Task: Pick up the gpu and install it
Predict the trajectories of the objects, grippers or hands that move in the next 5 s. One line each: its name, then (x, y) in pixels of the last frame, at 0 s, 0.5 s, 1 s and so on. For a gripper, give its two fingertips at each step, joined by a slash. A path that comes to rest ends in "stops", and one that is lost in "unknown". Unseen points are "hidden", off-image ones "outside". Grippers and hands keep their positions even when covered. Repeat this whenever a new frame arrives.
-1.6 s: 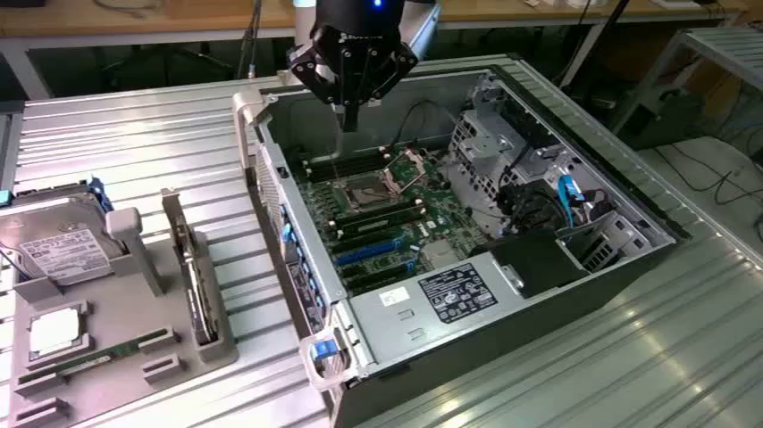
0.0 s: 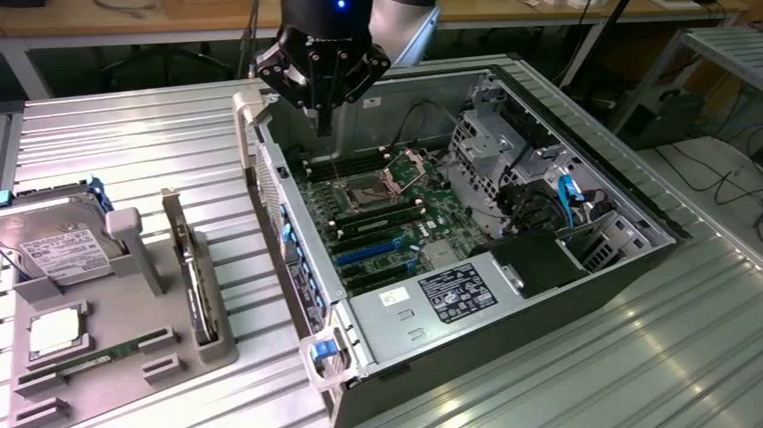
gripper: (323, 130)/(323, 130) (319, 130)/(319, 130) (314, 131)/(313, 131) (308, 133)/(307, 133) (299, 134)/(298, 134) (288, 136)/(288, 136) (279, 137)/(278, 137) (273, 139)/(273, 139) (262, 141)/(262, 141) (256, 142)/(256, 142) (250, 143)/(249, 143)

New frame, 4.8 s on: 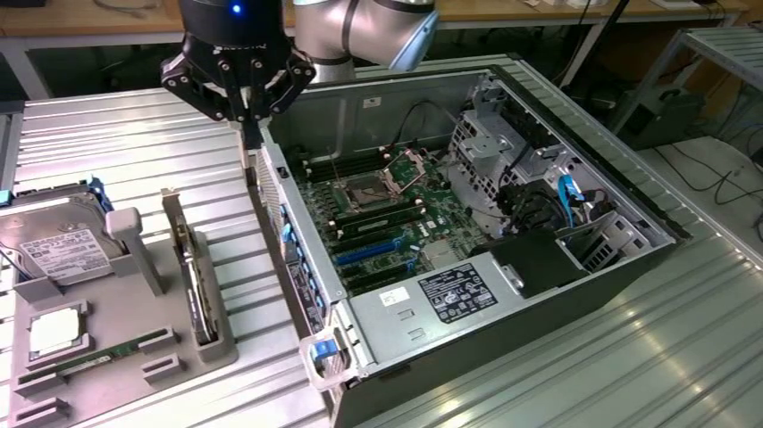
gripper: (252, 142)/(252, 142) (244, 144)/(243, 144) (236, 146)/(235, 146) (226, 148)/(226, 148) (217, 149)/(217, 149) (206, 152)/(205, 152) (191, 155)/(190, 155) (175, 158)/(174, 158) (159, 162)/(158, 162) stops

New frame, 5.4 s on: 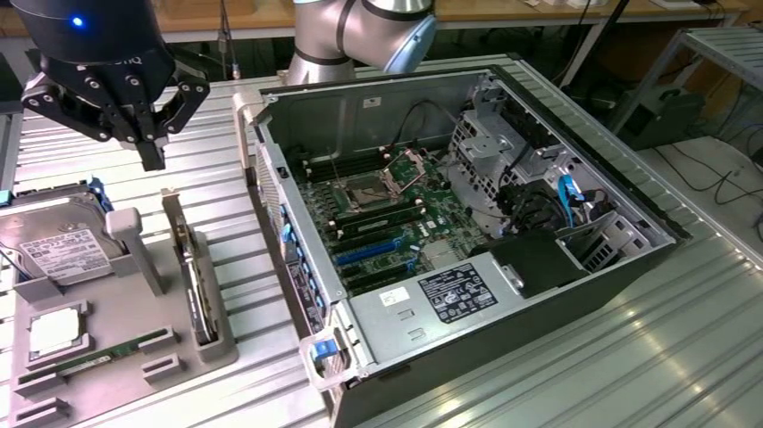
gripper: (156, 163)/(155, 163) (160, 162)/(152, 163) (177, 159)/(133, 165) (186, 168)/(126, 177) (187, 171)/(127, 183) (190, 187)/(131, 200) (192, 197)/(133, 210) (194, 209)/(137, 222) (197, 220)/(140, 234) (200, 234)/(145, 248) (203, 241)/(149, 255)

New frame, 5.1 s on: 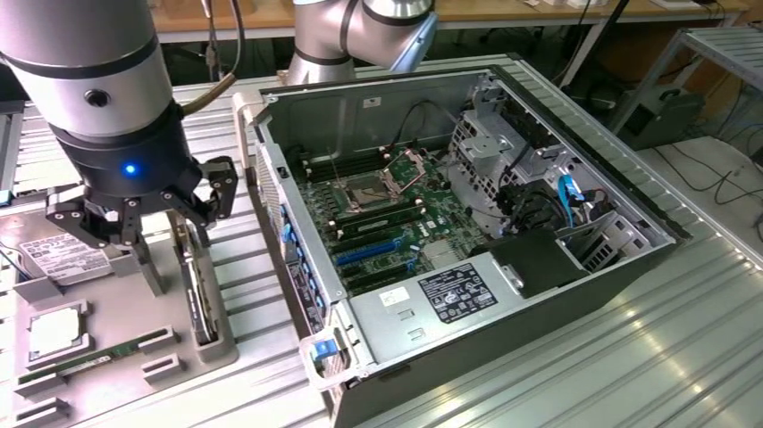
gripper: (203, 242)/(149, 256) (205, 248)/(153, 262) (207, 253)/(155, 267) (209, 258)/(158, 272) (211, 263)/(161, 277) (213, 269)/(164, 283) (215, 275)/(168, 289) (217, 280)/(171, 294) (218, 282)/(172, 296) (218, 282)/(172, 296) (210, 286)/(181, 295)

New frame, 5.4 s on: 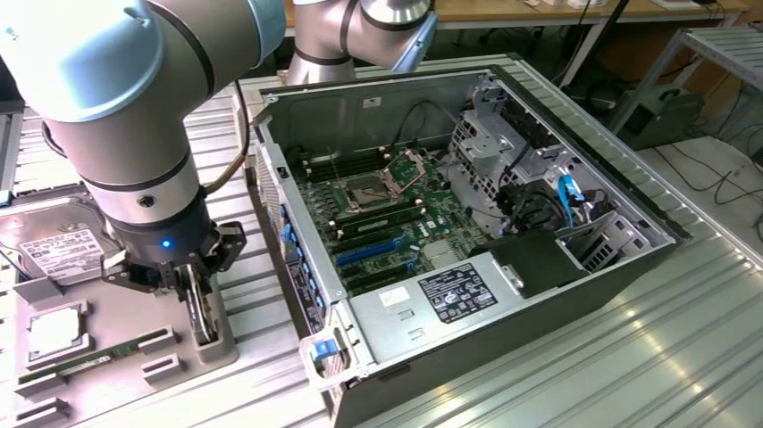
graphics card: (192, 273) (192, 273) (192, 273) (192, 273) (191, 272) (189, 268) (185, 262) (181, 256) (176, 246) (171, 237) (167, 227)
gripper: (207, 287)/(185, 294) (206, 287)/(186, 293) (204, 288)/(188, 293) (204, 288)/(188, 293) (204, 287)/(188, 292) (202, 282)/(186, 287) (199, 275)/(182, 280) (195, 264)/(177, 269) (190, 251)/(171, 256) (186, 239)/(166, 244) (182, 228)/(161, 233)

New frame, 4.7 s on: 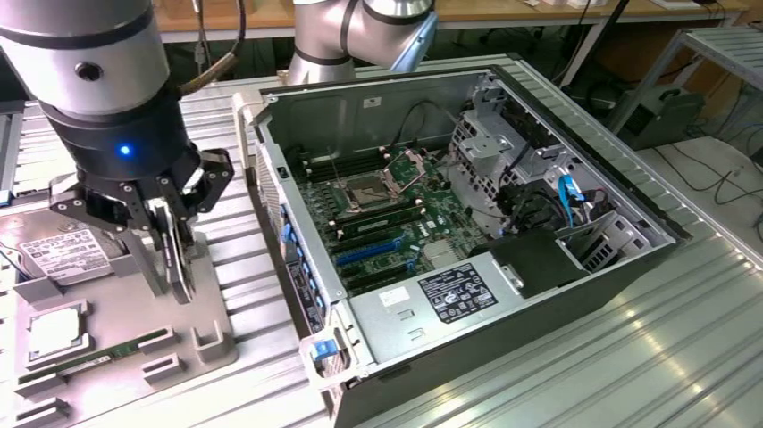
graphics card: (169, 233) (165, 223) (161, 213) (157, 203) (152, 191) (146, 182) (151, 176) (172, 172) (199, 167) (226, 163) (254, 158)
gripper: (184, 234)/(164, 239) (180, 224)/(159, 229) (175, 210)/(153, 215) (171, 199)/(148, 204) (166, 187)/(142, 192) (160, 170)/(135, 175) (161, 168)/(136, 173) (186, 164)/(162, 168) (208, 160)/(186, 164) (229, 157)/(206, 161) (260, 151)/(239, 155)

